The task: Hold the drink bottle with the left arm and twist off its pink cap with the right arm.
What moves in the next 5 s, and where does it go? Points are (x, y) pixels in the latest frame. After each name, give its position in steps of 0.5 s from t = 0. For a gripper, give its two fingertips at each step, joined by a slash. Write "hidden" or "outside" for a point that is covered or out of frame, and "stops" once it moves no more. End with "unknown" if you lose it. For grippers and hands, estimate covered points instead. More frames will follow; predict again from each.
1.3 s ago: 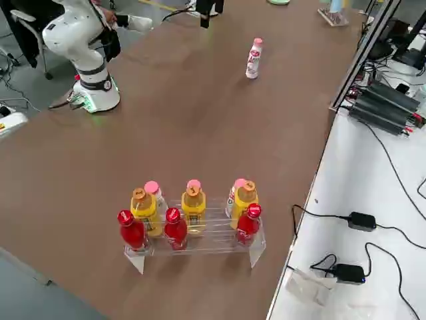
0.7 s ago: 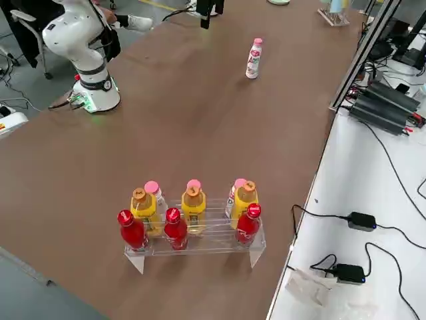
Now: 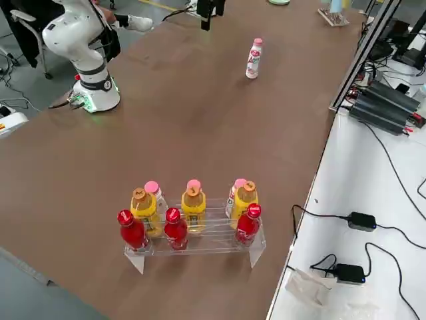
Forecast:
left gripper: (206, 29)/(220, 15) (214, 29)/(226, 14) (222, 28)/(232, 14) (230, 28)/(238, 13) (237, 29)/(245, 13) (245, 24)/(253, 11) (250, 23)/(259, 12) stops
right gripper: outside outside outside (296, 0)/(313, 3) (294, 9)/(310, 11) (293, 15)/(310, 16) (289, 23)/(307, 24) (283, 32)/(301, 33) (276, 38)/(293, 40) (268, 42)/(284, 47) (260, 47)/(275, 53)

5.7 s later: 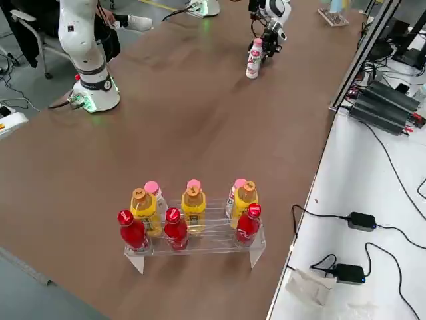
left gripper: (253, 19)/(263, 11) (251, 28)/(261, 18) (252, 32)/(262, 23) (252, 34)/(261, 25) (251, 35)/(261, 27) (252, 37)/(262, 29) (253, 39)/(263, 32) (254, 41)/(263, 33) (254, 41)/(263, 34) stops
right gripper: (248, 55)/(263, 62) (245, 59)/(261, 64) (244, 60)/(260, 65) (244, 60)/(260, 66) (244, 62)/(260, 67) (245, 64)/(260, 70) (245, 66)/(260, 72) stops

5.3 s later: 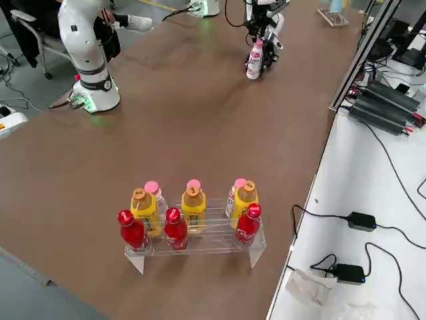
left gripper: (254, 43)/(262, 37) (254, 44)/(262, 38) (254, 45)/(261, 39) (254, 45)/(260, 39) (254, 45)/(258, 39) (255, 45)/(257, 39) (256, 45)/(256, 39) stops

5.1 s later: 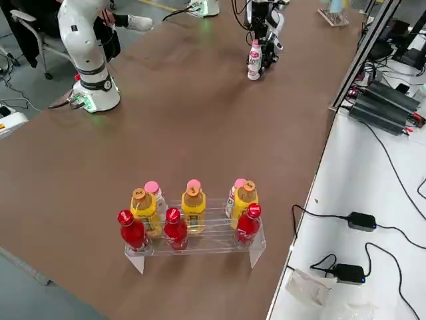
pink bottle cap: (256, 42) (256, 42) (256, 42) (256, 42) (256, 42) (257, 42) (257, 42) (258, 42) (260, 38) (258, 51) (253, 75)
left gripper: (260, 43)/(252, 41) (260, 43)/(252, 41) (260, 43)/(252, 41) (260, 43)/(252, 41) (260, 42)/(253, 41) (261, 42)/(253, 41) (261, 42)/(253, 42) (262, 41)/(254, 42) (264, 37)/(256, 38) (263, 50)/(254, 50) (258, 74)/(249, 72)

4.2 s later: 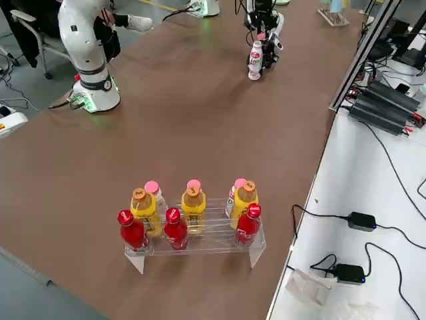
pink bottle cap: (261, 36) (256, 60) (251, 85) (248, 100) stops
left gripper: (266, 35)/(257, 36) (261, 59)/(252, 59) (256, 84)/(247, 81) (254, 96)/(244, 92) (253, 89)/(242, 82) (239, 73)/(236, 62) (225, 56)/(231, 43) (212, 42)/(223, 27) (203, 37)/(216, 22) (202, 39)/(216, 24) (203, 40)/(218, 26)
right gripper: (248, 69)/(261, 75) (248, 69)/(261, 75) (248, 69)/(261, 75) (248, 69)/(261, 75) (249, 68)/(262, 74) (253, 62)/(267, 68) (258, 56)/(272, 62) (265, 51)/(279, 55) (277, 44)/(289, 47) (286, 38)/(294, 41) outside

